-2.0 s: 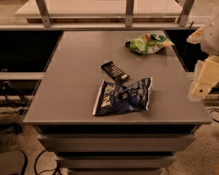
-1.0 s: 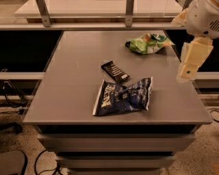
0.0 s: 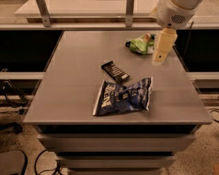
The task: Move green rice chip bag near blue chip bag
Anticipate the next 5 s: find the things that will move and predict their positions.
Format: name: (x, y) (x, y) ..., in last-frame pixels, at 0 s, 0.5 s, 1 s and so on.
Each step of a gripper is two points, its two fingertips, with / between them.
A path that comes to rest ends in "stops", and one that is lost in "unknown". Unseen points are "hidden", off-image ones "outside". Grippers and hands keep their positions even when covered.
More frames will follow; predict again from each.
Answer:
robot gripper: (156, 65)/(150, 15) (154, 61)/(150, 15) (152, 58)/(151, 16) (152, 56)/(150, 14) (152, 53)/(149, 9) (151, 52)/(145, 8) (149, 53)/(142, 11) (149, 56)/(142, 16) (150, 58)/(142, 21) (150, 60)/(143, 25) (150, 60)/(143, 33)

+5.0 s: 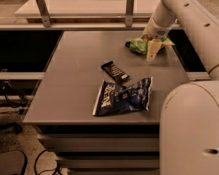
green rice chip bag: (149, 44) (149, 45) (150, 46) (148, 47) (146, 44) (148, 38) (152, 32) (163, 34) (164, 36) (169, 39) (179, 43)
robot gripper: (150, 60)/(143, 33) (148, 55)/(144, 37) (147, 52)/(144, 39) (146, 46)/(144, 39) (145, 42)/(142, 36) (147, 35)/(144, 29) (150, 29)/(146, 23) (160, 31)/(156, 24) (162, 33)/(157, 25) (166, 35)/(162, 28) (176, 40)/(170, 32)

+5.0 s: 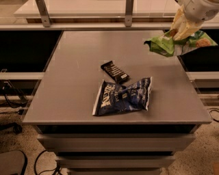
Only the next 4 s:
green rice chip bag: (179, 43) (189, 51) (191, 60) (190, 69) (188, 74) (185, 78) (183, 82) (179, 86) (176, 91)
robot gripper: (176, 40)/(170, 32) (185, 48)/(180, 39) (188, 57)/(182, 48) (186, 66)/(180, 57) (184, 71)/(178, 62) (182, 74)/(176, 66) (180, 78)/(174, 69) (190, 88)/(168, 56) (200, 98)/(163, 42)

